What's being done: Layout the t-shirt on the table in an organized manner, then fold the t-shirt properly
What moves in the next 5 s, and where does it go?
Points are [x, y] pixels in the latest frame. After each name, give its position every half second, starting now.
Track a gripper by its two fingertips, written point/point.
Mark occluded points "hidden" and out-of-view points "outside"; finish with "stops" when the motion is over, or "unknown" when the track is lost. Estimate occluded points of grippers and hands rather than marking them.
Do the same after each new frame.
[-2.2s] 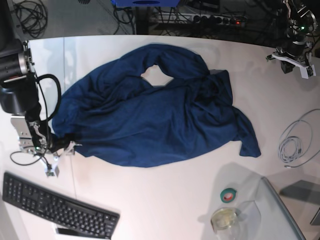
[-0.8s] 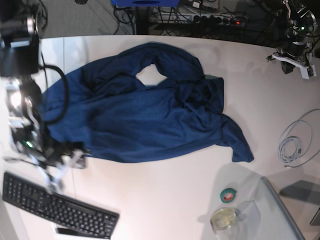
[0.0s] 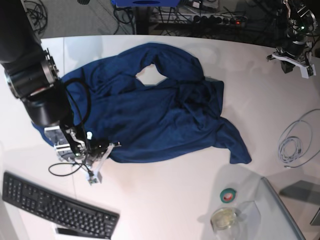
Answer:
dark blue long-sleeved t-shirt: [139, 108] [145, 106] [149, 101] [149, 101] [148, 102] [139, 107] stops
robot's right gripper: [104, 158]/[103, 158] [112, 153]/[111, 153] [127, 102]/[108, 108] [124, 137]/[107, 141] [119, 139]/[118, 139] [100, 176]/[100, 176] [105, 116]/[105, 117] [111, 164]/[94, 165] [121, 147]/[115, 148] [133, 156]/[115, 159] [117, 153]/[106, 153]

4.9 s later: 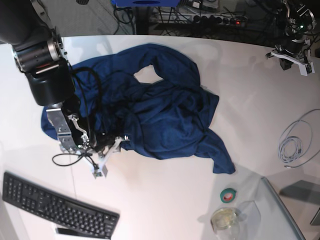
dark blue long-sleeved t-shirt: [139, 106] [139, 106] [139, 106] [139, 106] [139, 106] [139, 107] [137, 110] [134, 112] [133, 112] [132, 112] [130, 111]
robot's right gripper: [118, 150]/[105, 151] [115, 160]/[115, 160] [115, 151]/[104, 151] [112, 163]/[112, 163] [116, 147]/[106, 147] [111, 155]/[111, 155] [110, 181]/[110, 181] [97, 197]/[96, 197] [128, 174]/[106, 178] [111, 162]/[109, 163] [87, 169]/[85, 169]

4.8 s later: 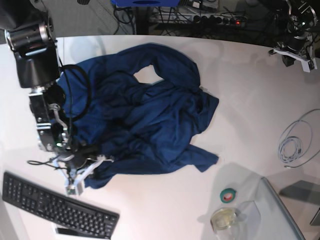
dark blue long-sleeved t-shirt: [131, 113] [130, 109] [130, 108] [130, 108] [127, 112] [123, 120] [121, 125] [122, 125] [122, 125] [117, 123] [113, 121]
robot's left gripper: [287, 64]/[287, 64] [286, 67]/[286, 67] [287, 65]/[287, 65] [287, 66]/[287, 66] [289, 64]/[289, 64] [291, 65]/[291, 65] [287, 66]/[287, 66] [262, 74]/[262, 74] [258, 75]/[258, 75] stops
robot's right gripper: [94, 177]/[92, 177] [91, 152]/[79, 151] [127, 170]/[110, 174] [120, 159]/[105, 163] [118, 174]/[117, 174] [96, 207]/[95, 207] [67, 235]/[45, 233] [56, 135]/[39, 129] [62, 93]/[46, 86] [39, 73]/[38, 73] [21, 75]/[20, 75]

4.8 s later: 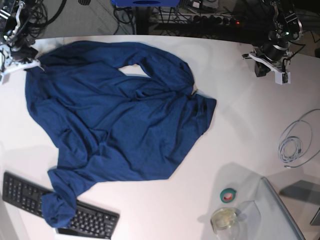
robot's left gripper: [257, 75]/[257, 75] [257, 74]/[257, 74] [231, 93]/[210, 88] [282, 72]/[282, 72] [293, 64]/[293, 64] [292, 66]/[292, 66] [292, 66]/[292, 66] [272, 71]/[272, 71] [246, 79]/[233, 78] [221, 95]/[200, 95] [211, 113]/[211, 113]
robot's right gripper: [25, 71]/[25, 71] [28, 92]/[14, 84] [105, 90]/[88, 95] [188, 108]/[173, 119] [203, 107]/[188, 117] [200, 109]/[196, 111] [215, 100]/[215, 100] [206, 112]/[193, 122] [147, 94]/[133, 100] [102, 84]/[88, 87] [73, 85]/[61, 85]

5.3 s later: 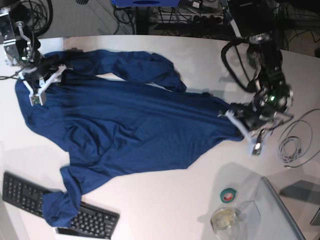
dark blue long-sleeved t-shirt: [114, 126] [113, 126] [115, 126] [115, 125] [115, 125] [116, 125] [113, 128] [114, 127] [116, 125] [120, 123] [121, 122]
robot's left gripper: [238, 131]/[237, 131] [209, 129]/[209, 128] [247, 139]/[230, 136] [253, 114]/[234, 113] [233, 96]/[217, 96] [217, 98]/[216, 98] [225, 140]/[224, 139] [216, 138]/[215, 137] [223, 93]/[222, 92] [236, 103]/[223, 96] [247, 88]/[232, 85]
robot's right gripper: [61, 86]/[49, 86] [60, 87]/[49, 87] [61, 86]/[49, 87] [61, 87]/[49, 87] [61, 88]/[49, 88] [60, 88]/[49, 88] [61, 98]/[49, 99] [61, 102]/[49, 102] stops

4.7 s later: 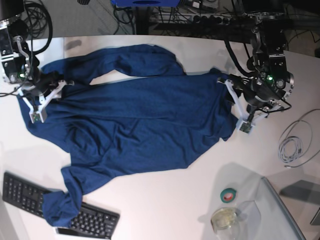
robot's left gripper: [246, 107]/[231, 101] [236, 76]/[227, 75] [233, 89]/[233, 89] [223, 101]/[220, 101] [225, 125]/[225, 125] [215, 121]/[214, 121] [214, 104]/[204, 105] [217, 124]/[216, 124] [209, 142]/[208, 142] [220, 122]/[219, 122] [212, 127]/[202, 130]

